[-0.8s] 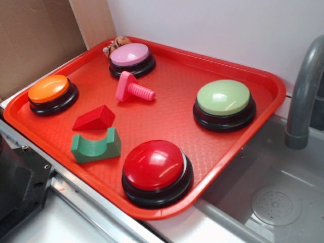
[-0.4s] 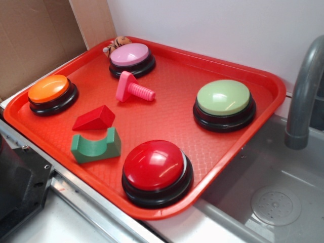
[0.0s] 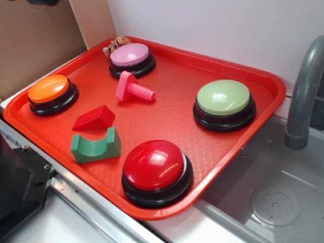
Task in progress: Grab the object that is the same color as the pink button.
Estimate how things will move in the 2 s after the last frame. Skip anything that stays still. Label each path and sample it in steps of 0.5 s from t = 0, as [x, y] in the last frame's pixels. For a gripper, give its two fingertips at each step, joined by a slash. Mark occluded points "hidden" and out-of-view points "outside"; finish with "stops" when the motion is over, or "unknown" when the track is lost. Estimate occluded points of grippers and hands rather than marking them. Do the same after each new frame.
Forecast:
robot's right gripper: [20, 3]/[51, 7] [70, 38]/[103, 44] [100, 73]/[128, 82] [113, 91]/[139, 104] [117, 95]/[134, 105]

